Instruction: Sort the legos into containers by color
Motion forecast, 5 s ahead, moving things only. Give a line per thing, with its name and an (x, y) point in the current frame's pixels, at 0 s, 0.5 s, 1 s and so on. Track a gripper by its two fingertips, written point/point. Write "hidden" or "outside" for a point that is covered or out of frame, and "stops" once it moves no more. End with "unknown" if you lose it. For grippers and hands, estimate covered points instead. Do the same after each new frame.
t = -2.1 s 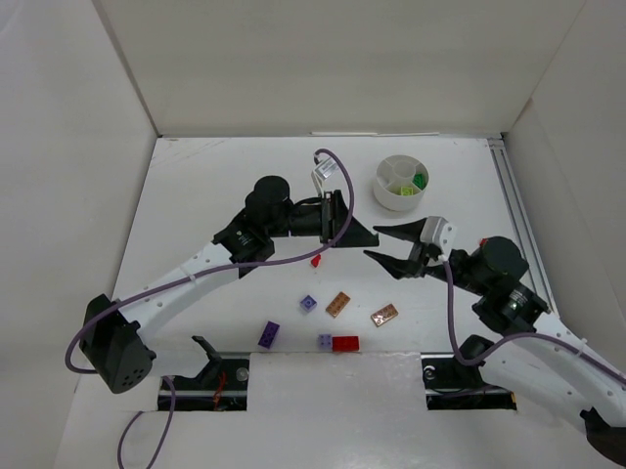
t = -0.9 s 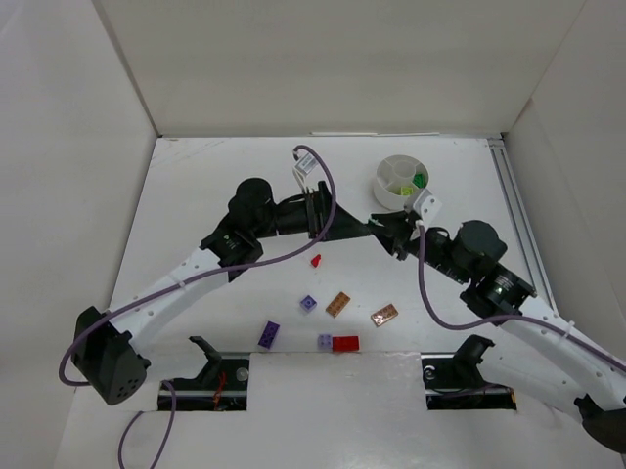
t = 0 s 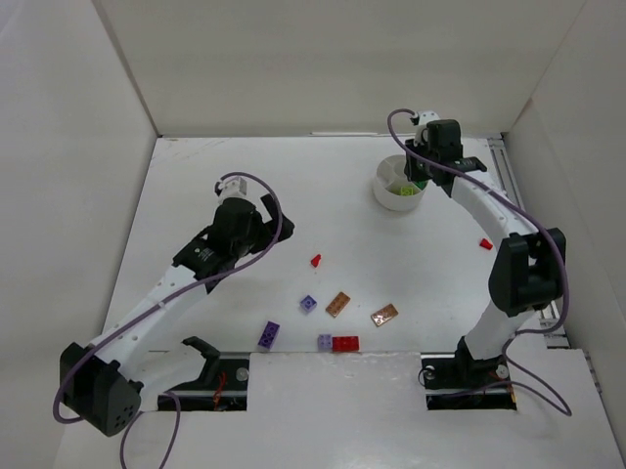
light purple square lego brick: (308, 304) (308, 304) (308, 304) (308, 304) (308, 304) hidden hidden hidden hidden (344, 265) (345, 262)
robot's left gripper: (261, 237)/(292, 224) (263, 244)/(293, 232) (263, 244)/(293, 232) (267, 245)/(296, 233) (280, 269)/(312, 263) (287, 304)/(321, 303) (288, 305)/(315, 306) (305, 299)/(317, 300) (316, 277)/(328, 278) (336, 260)/(346, 264) (342, 261)/(350, 266)
robot's right gripper: (408, 170)/(413, 169) (421, 169)/(426, 169) (416, 173)/(423, 172) (414, 170)/(424, 169) (391, 208)/(422, 202) (389, 252)/(421, 248) (391, 255)/(424, 253) (390, 256)/(423, 255) (374, 267)/(401, 254) (348, 292)/(356, 254) (338, 279)/(342, 245)

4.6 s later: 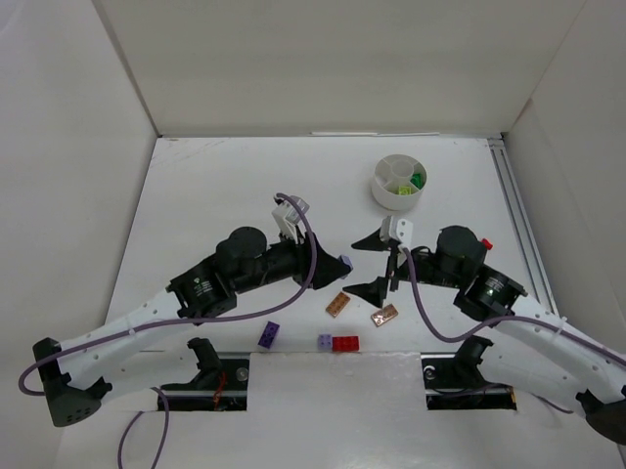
light purple square lego brick: (344, 265) (345, 262) (344, 259) (341, 241) hidden hidden hidden hidden hidden hidden hidden
robot's left gripper: (340, 261)/(348, 266) (341, 260)/(349, 265) (340, 256)/(348, 262) (316, 236)/(345, 245) (278, 214)/(310, 206) (274, 221)/(304, 212) (278, 227)/(307, 219) (279, 226)/(308, 218) (281, 227)/(310, 220) (309, 283)/(337, 289) (270, 335)/(301, 325)
robot's right gripper: (342, 287)/(349, 247) (337, 279)/(340, 248) (335, 274)/(336, 254) (330, 255)/(335, 238) (387, 160)/(401, 156) (379, 155)/(392, 152) (392, 149)/(405, 146) (392, 158)/(406, 155) (390, 162)/(410, 158) (401, 192)/(434, 190) (384, 236)/(416, 230)

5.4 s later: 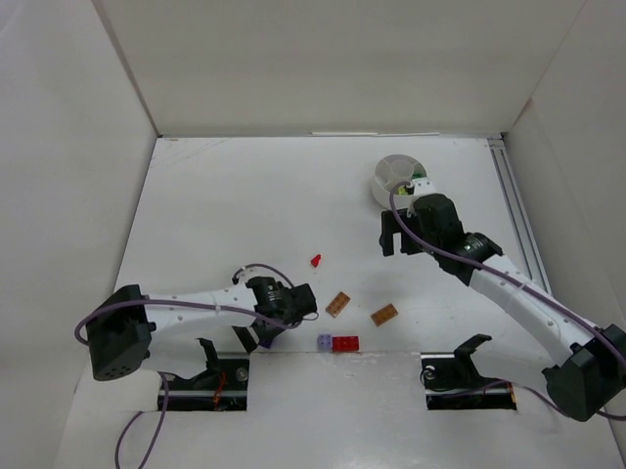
dark purple long lego brick: (269, 334) (281, 330) (288, 329) (319, 285) (335, 244) (342, 228) (345, 222) (344, 217) (366, 173) hidden hidden
robot's left gripper: (256, 341)/(288, 321) (266, 337)/(292, 318) (276, 332)/(296, 320) (309, 289)/(329, 278) (324, 237)/(341, 225) (329, 224)/(345, 211) (330, 221)/(346, 207) (321, 220)/(346, 198) (267, 199)/(291, 175) (264, 208)/(290, 188) (264, 212)/(290, 194)
robot's right gripper: (381, 240)/(413, 233) (385, 239)/(417, 233) (387, 238)/(420, 231) (377, 255)/(403, 237) (346, 271)/(360, 242) (330, 239)/(351, 223) (332, 222)/(344, 215) (334, 218)/(340, 214) (368, 168)/(376, 166) (379, 142)/(386, 139) (391, 145)/(398, 143)

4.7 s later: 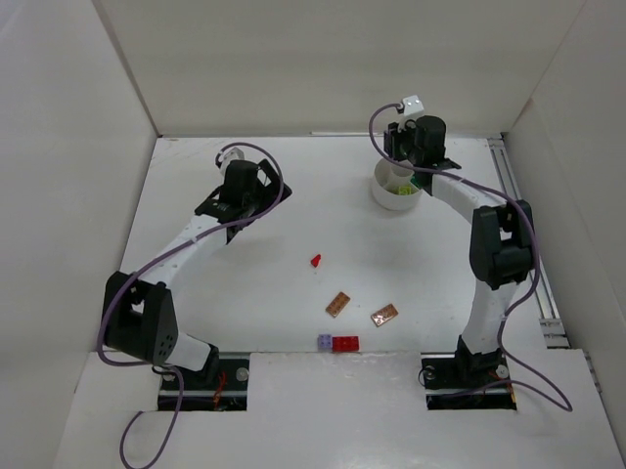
light purple square lego brick: (325, 342) (325, 342) (325, 342) (325, 342) (325, 342) hidden hidden hidden hidden hidden (345, 234)
robot's left gripper: (263, 208)/(289, 190) (264, 213)/(290, 195) (263, 218)/(289, 200) (266, 225)/(294, 209) (292, 311)/(321, 311) (303, 356)/(332, 362) (299, 342)/(326, 345) (314, 332)/(335, 339) (322, 329)/(335, 333) (333, 277)/(346, 279) (346, 232)/(354, 235)
robot's right gripper: (386, 142)/(393, 139) (393, 148)/(399, 146) (393, 154)/(405, 150) (389, 148)/(419, 139) (377, 197)/(410, 192) (383, 225)/(417, 221) (385, 232)/(418, 228) (379, 236)/(412, 231) (383, 234)/(416, 229) (376, 252)/(404, 237) (359, 272)/(376, 241)

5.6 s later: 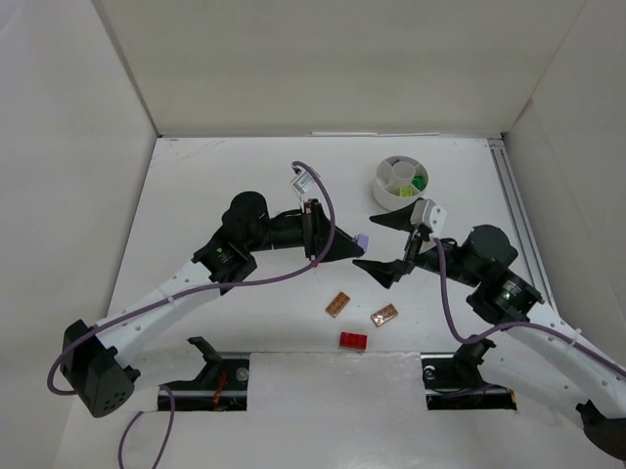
light purple square lego brick: (361, 242) (359, 240) (356, 233) (354, 225) hidden hidden hidden hidden hidden hidden (392, 162)
robot's left gripper: (359, 244)/(363, 248) (358, 241)/(361, 246) (355, 235)/(363, 247) (313, 216)/(331, 215) (270, 224)/(294, 213) (265, 224)/(291, 212) (268, 227)/(293, 217) (268, 227)/(293, 217) (271, 229)/(297, 219) (304, 265)/(334, 267) (322, 303)/(345, 315)
robot's right gripper: (352, 258)/(367, 219) (349, 250)/(353, 236) (349, 248)/(353, 233) (353, 213)/(361, 204) (382, 156)/(393, 153) (389, 161)/(400, 158) (394, 160)/(404, 158) (390, 161)/(405, 157) (393, 153)/(413, 147) (397, 201)/(430, 198) (410, 227)/(443, 226)

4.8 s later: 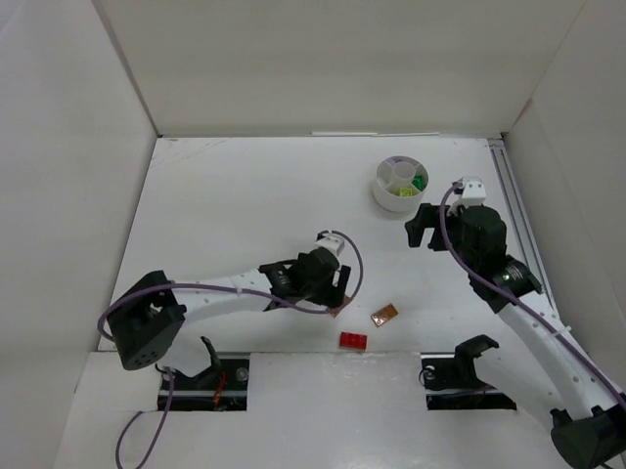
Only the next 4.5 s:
brown flat lego plate: (337, 304) hidden hidden (353, 279) (354, 279) (354, 277) (353, 275) (356, 259) (378, 211) (397, 171)
robot's left gripper: (317, 288)/(342, 297) (331, 297)/(347, 305) (335, 293)/(343, 297) (351, 274)/(357, 281) (352, 273)/(358, 281) (349, 270)/(356, 278) (348, 268)/(355, 276) (338, 251)/(364, 281) (299, 241)/(333, 253) (281, 227)/(310, 227)
robot's right gripper: (407, 223)/(440, 221) (409, 232)/(442, 230) (406, 239)/(438, 236) (383, 255)/(403, 247) (356, 269)/(370, 265) (350, 268)/(357, 266) (351, 267)/(351, 267) (354, 252)/(354, 252) (387, 200)/(387, 200) (399, 159)/(399, 159)

